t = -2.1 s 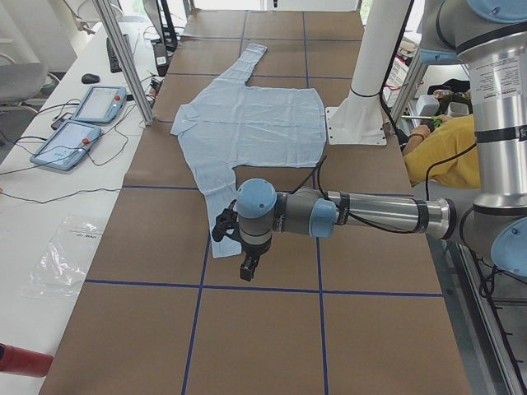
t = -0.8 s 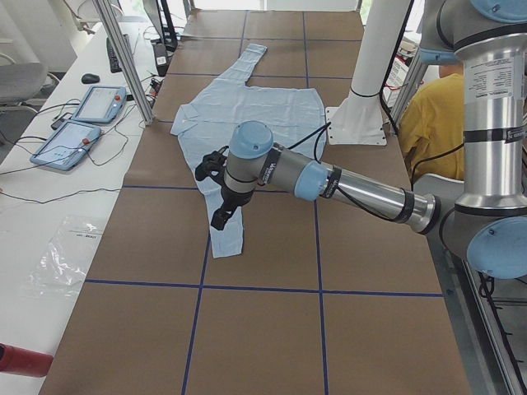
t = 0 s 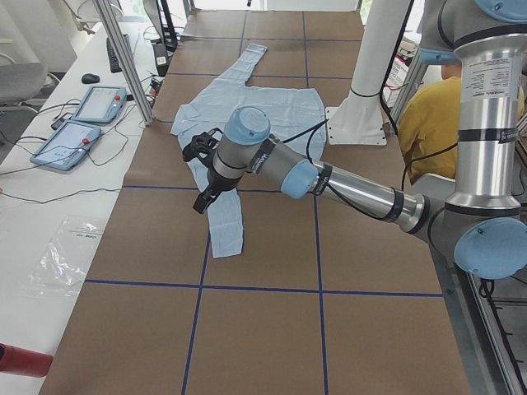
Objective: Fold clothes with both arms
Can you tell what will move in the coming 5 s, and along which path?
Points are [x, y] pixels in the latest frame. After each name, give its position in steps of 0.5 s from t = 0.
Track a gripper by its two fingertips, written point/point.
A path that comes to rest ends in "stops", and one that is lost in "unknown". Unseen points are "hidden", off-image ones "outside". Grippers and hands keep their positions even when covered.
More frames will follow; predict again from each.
robot's left gripper: [201, 211]/[221, 190] [201, 210]/[221, 190] [201, 211]/[221, 191] [201, 212]/[221, 192] [199, 216]/[219, 196] [197, 219]/[218, 199] stops
robot's right gripper: [249, 7]/[248, 0] [248, 28]/[249, 23] [250, 40]/[251, 35] [251, 44]/[252, 39] [251, 46]/[252, 42] [252, 47]/[252, 43] [251, 45]/[251, 45] [238, 41]/[238, 41] [226, 58]/[226, 58] [217, 85]/[217, 85] [217, 113]/[217, 113]

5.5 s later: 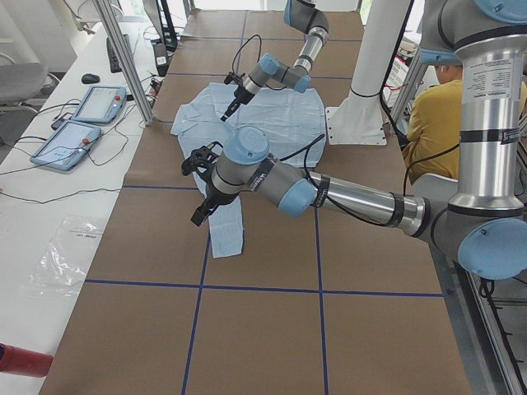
robot's left gripper: [199, 222]/[219, 201] [197, 219]/[218, 199] [202, 212]/[219, 192] [213, 238]/[223, 216] [228, 248]/[232, 231] [233, 251]/[237, 236] [235, 252]/[239, 237] [236, 252]/[239, 238] [238, 248]/[239, 245] [238, 226]/[238, 226] [225, 163]/[226, 163]
robot's right gripper: [222, 121]/[224, 119] [216, 115]/[223, 107] [209, 69]/[214, 61] [226, 26]/[227, 19] [236, 10]/[236, 4] stops

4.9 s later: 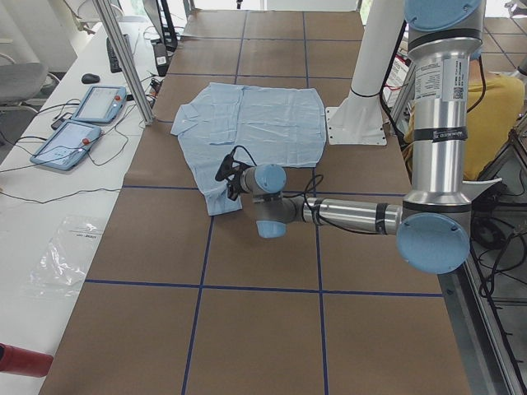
robot's left gripper: [228, 177]/[228, 176] [221, 109]/[221, 109] [231, 88]/[231, 87] [244, 96]/[244, 96] [251, 100]/[252, 95] [255, 112]/[261, 96] [270, 117]/[275, 101] [284, 140]/[287, 123] [304, 155]/[304, 139] [305, 164]/[304, 154] [306, 167]/[306, 157]
robot's right gripper: [239, 10]/[239, 4] [239, 10]/[238, 4] [239, 10]/[238, 4] [239, 10]/[238, 4] [238, 10]/[238, 4] [243, 16]/[244, 11] [265, 37]/[268, 32] [287, 63]/[290, 56] [293, 68]/[296, 61] stops

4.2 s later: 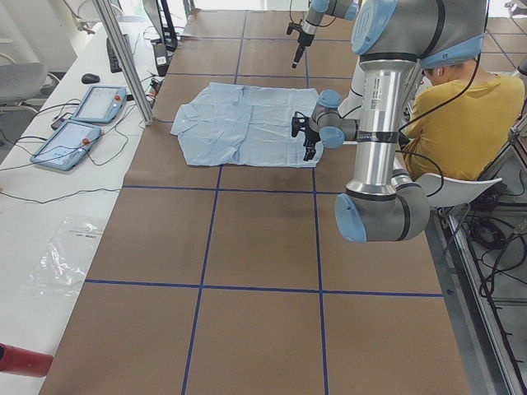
robot's left gripper: [305, 160]/[305, 145] [305, 166]/[305, 156] [308, 167]/[307, 158] [310, 166]/[310, 159] [310, 163]/[310, 162] [311, 156]/[311, 156] [309, 150]/[309, 150] [306, 148]/[306, 148] stops
robot's right gripper: [293, 68]/[296, 61] [293, 68]/[296, 61] [294, 69]/[296, 62] [294, 69]/[296, 62] [294, 69]/[297, 62] [295, 70]/[298, 63] [301, 75]/[305, 69] [306, 81]/[309, 77] [308, 88]/[310, 85] stops

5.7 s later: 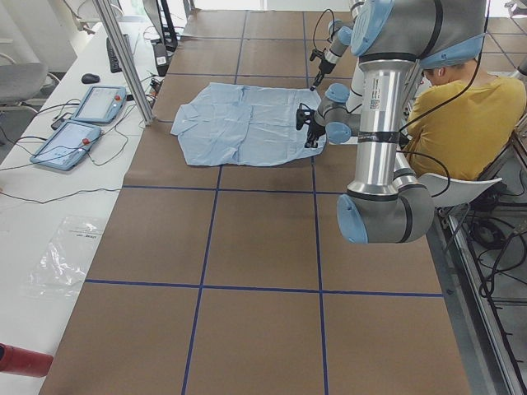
light blue shirt: [249, 125] [254, 122] [260, 119] [260, 119] [255, 121] [250, 122] [247, 123] stops
robot's left gripper: [306, 147]/[306, 147] [310, 137]/[310, 137] [327, 111]/[327, 111] [316, 110]/[316, 110] [275, 117]/[275, 117] [245, 121]/[245, 121] [226, 137]/[226, 137] [219, 147]/[219, 147] [218, 154]/[218, 154] [218, 157]/[218, 157] [226, 158]/[231, 148]
robot's right gripper: [311, 91]/[311, 91] [313, 81]/[313, 81] [324, 50]/[324, 50] [314, 49]/[314, 49] [283, 49]/[283, 49] [255, 50]/[255, 50] [236, 63]/[236, 62] [231, 73]/[231, 73] [231, 78]/[232, 78] [231, 80]/[233, 78] [229, 79]/[236, 72]

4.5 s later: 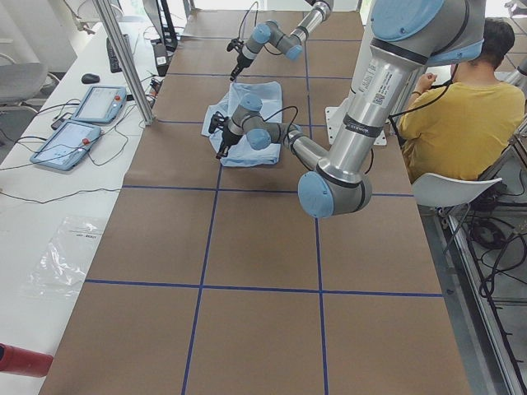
light blue shirt: [245, 125] [245, 125] [245, 125] [245, 125] [245, 125] [242, 126] [234, 131] [225, 138] [216, 145] [212, 147] [212, 147]
robot's left gripper: [218, 158]/[218, 158] [226, 158]/[230, 148] [255, 162]/[259, 146] [276, 165]/[278, 150] [278, 159]/[279, 155] [270, 157]/[270, 157] [231, 172]/[231, 172] [186, 175]/[186, 175] [160, 172]/[160, 171] [167, 178]/[173, 168] [177, 175]/[186, 160]
robot's right gripper: [231, 80]/[233, 78] [229, 79]/[235, 72] [229, 77]/[235, 69] [229, 76]/[235, 68] [229, 76]/[235, 68] [230, 77]/[236, 69] [231, 79]/[237, 71] [233, 82]/[240, 75] [235, 85]/[241, 78] [228, 97]/[237, 91] [222, 110]/[232, 104]

